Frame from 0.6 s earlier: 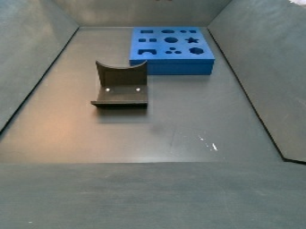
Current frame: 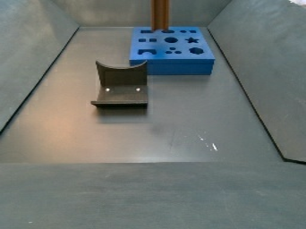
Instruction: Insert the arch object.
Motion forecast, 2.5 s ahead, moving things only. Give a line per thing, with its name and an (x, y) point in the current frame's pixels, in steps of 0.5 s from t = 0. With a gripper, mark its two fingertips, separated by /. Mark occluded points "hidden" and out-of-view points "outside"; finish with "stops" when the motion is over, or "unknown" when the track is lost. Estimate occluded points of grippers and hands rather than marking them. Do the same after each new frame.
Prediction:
brown arch peg: (160, 13) (154, 22) (151, 23) (148, 25) (145, 27) (143, 30)
robot gripper: outside (142, 2)/(165, 1) (138, 4)/(162, 4) (135, 6)/(159, 6) (132, 13)/(156, 13) (131, 19)/(154, 19)

